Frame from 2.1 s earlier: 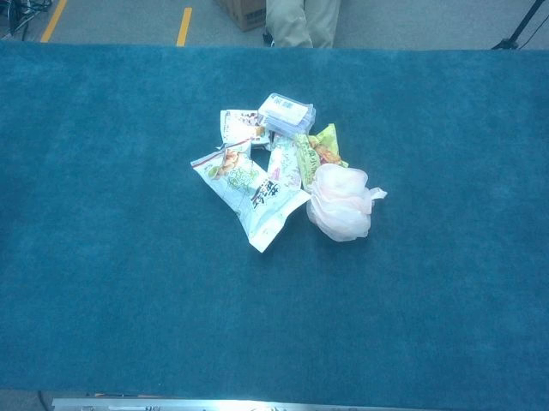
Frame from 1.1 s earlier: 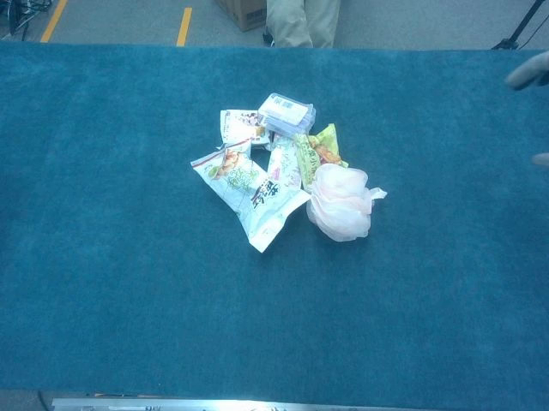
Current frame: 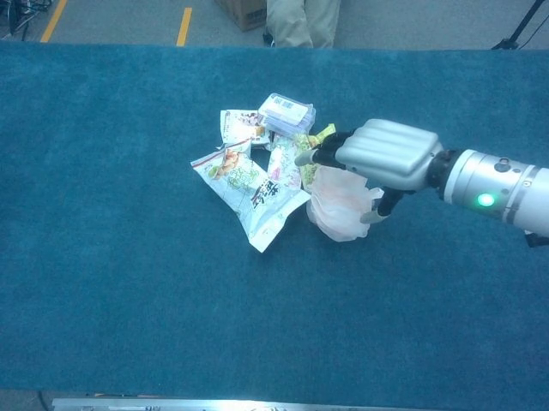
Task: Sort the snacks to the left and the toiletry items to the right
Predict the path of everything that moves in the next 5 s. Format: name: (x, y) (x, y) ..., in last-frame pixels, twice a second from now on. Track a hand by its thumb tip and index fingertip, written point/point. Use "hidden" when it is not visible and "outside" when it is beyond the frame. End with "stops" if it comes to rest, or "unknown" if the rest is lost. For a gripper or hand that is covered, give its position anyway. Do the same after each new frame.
pale pink bath pouf: (341, 203) (352, 193) (368, 176) (379, 169) (403, 169) stops
small clear plastic case: (287, 116) (287, 116) (287, 116) (287, 116) (287, 116) (287, 116) (285, 116) (288, 114) (319, 105) (381, 116) (375, 126)
right robot hand: (362, 219)/(297, 162) (374, 207)/(326, 161) (400, 179)/(368, 140) (399, 151)/(373, 108) (362, 117)/(333, 61) (315, 127)/(276, 66) (300, 137)/(263, 88) (295, 139)/(264, 98) (325, 132)/(295, 87) (389, 142)/(357, 93) (393, 139)/(351, 78)

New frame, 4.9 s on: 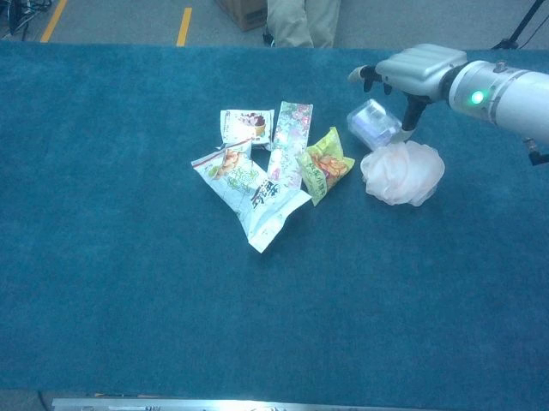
large white chip bag: (251, 192) (251, 192) (251, 192) (251, 192) (251, 192) (251, 192) (250, 211) (238, 210) (161, 201) (128, 205) (128, 206)
left robot hand: outside outside (92, 184)/(135, 119) (141, 189)/(190, 131) (183, 192)/(232, 142) (208, 193)/(254, 148) (214, 201)/(243, 170) (207, 200)/(220, 173) (128, 191)/(143, 167) (101, 182)/(141, 128) (143, 149)/(179, 91)
right robot hand: (393, 140)/(350, 80) (407, 137)/(366, 69) (444, 135)/(399, 53) (473, 144)/(429, 53) (481, 155)/(437, 65) (485, 159)/(443, 72) (492, 158)/(451, 69) (492, 153)/(453, 63) (489, 154)/(450, 63) (496, 153)/(459, 61) (482, 157)/(442, 63)

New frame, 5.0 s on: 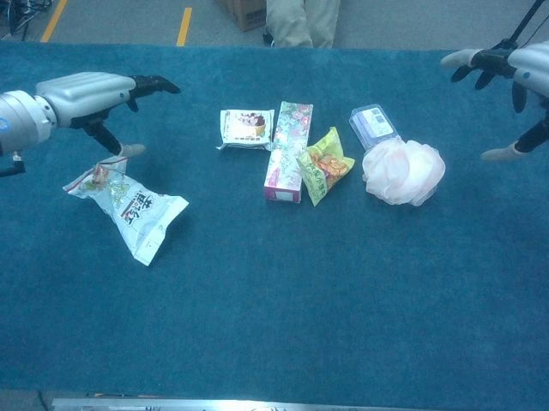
large white chip bag: (128, 206) (128, 206) (128, 206) (128, 206) (128, 206) (128, 206) (127, 206) (118, 202) stops
small white cake packet: (246, 129) (246, 129) (246, 129) (246, 130) (245, 133) (232, 150) (162, 159) (149, 156) (148, 164) stops
left robot hand: (143, 149)/(179, 91) (192, 143)/(224, 91) (210, 141)/(238, 93) (223, 149)/(246, 106) (224, 153)/(245, 117) (209, 164)/(232, 133) (136, 170)/(166, 139) (127, 166)/(170, 118) (120, 122)/(153, 55) (69, 124)/(97, 45) (59, 139)/(91, 59)
right robot hand: (482, 157)/(442, 63) (473, 162)/(429, 68) (477, 160)/(435, 66) (485, 159)/(444, 64) (493, 159)/(453, 63) (494, 158)/(456, 61) (487, 162)/(447, 63) (492, 161)/(454, 62) (454, 161)/(401, 69) (379, 169)/(316, 100) (360, 177)/(304, 116)

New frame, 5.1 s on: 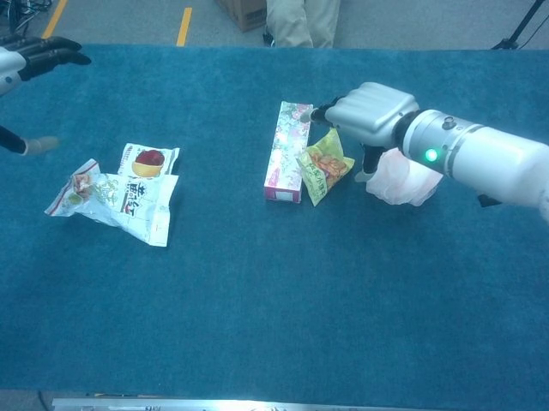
yellow-green biscuit packet: (324, 166) (324, 169) (326, 181) (323, 192) (321, 193) (321, 193) (322, 189) (321, 194) (330, 197) (307, 187) (249, 170)
long floral box: (288, 152) (288, 152) (287, 155) (280, 171) stops
left robot hand: (57, 142)/(90, 62) (59, 158)/(95, 83) (59, 164)/(96, 92) (56, 172)/(97, 100) (57, 176)/(98, 106) (54, 179)/(94, 109) (54, 182)/(94, 111) (51, 184)/(93, 114) (54, 187)/(96, 116) (52, 188)/(95, 116) (45, 188)/(88, 115)
right robot hand: (356, 179)/(301, 119) (353, 190)/(304, 133) (344, 199)/(300, 151) (340, 210)/(294, 168) (360, 224)/(310, 174) (358, 227)/(306, 182) (350, 213)/(305, 170) (347, 218)/(303, 177) (348, 220)/(312, 183) (322, 210)/(292, 173) (265, 192)/(237, 154)

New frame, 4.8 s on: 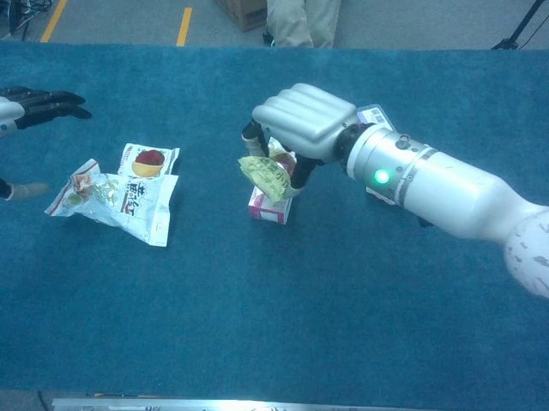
pale pink bath pouf: (403, 172) (403, 172) (403, 172) (403, 172) (403, 172) (403, 172) (403, 172) (419, 171) (429, 165) stops
yellow-green biscuit packet: (270, 172) (217, 167) (201, 199) (207, 212) stops
long floral box: (279, 171) (279, 171) (279, 171) (279, 171) (279, 171) (279, 171) (312, 174) (357, 172) (372, 170) stops
left robot hand: (48, 188)/(91, 116) (40, 187)/(83, 113) (37, 185)/(81, 110) (39, 184)/(82, 110) (35, 186)/(78, 112) (35, 187)/(77, 114) (42, 191)/(85, 118) (55, 195)/(101, 123) (62, 195)/(107, 125) (33, 171)/(66, 93) outside
right robot hand: (286, 194)/(256, 156) (234, 189)/(207, 151) (222, 197)/(174, 150) (254, 182)/(191, 120) (257, 195)/(206, 136) (263, 205)/(223, 148) (303, 213)/(262, 157) (355, 218)/(312, 160) (364, 210)/(322, 148) (406, 155)/(360, 76) outside

